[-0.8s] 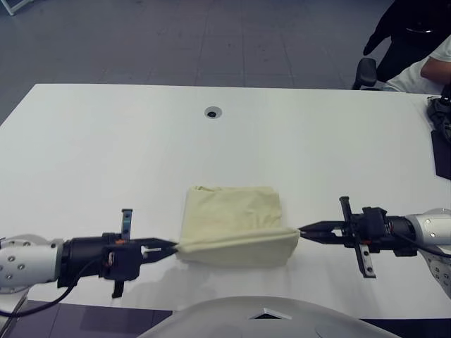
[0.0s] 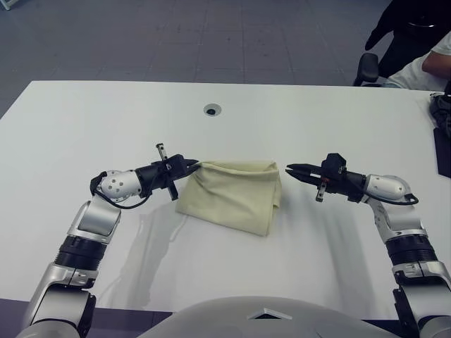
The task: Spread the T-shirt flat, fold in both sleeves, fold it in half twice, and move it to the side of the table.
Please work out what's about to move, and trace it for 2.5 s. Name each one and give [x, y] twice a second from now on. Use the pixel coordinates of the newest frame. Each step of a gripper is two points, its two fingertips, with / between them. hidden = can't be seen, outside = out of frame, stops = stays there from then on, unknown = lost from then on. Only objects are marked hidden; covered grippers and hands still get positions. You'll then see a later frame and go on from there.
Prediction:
pale yellow T-shirt: [233, 196] [251, 190] [269, 184] [293, 181] [328, 182] [362, 183]
left gripper: [199, 161]/[201, 165] [176, 137]/[195, 146] [153, 113]/[189, 126] [142, 101]/[188, 115] [149, 106]/[196, 118] [156, 111]/[203, 121]
right gripper: [285, 170]/[286, 165] [275, 166]/[285, 154] [266, 162]/[283, 142] [268, 155]/[294, 134] [286, 142]/[321, 132] [305, 129]/[348, 129]

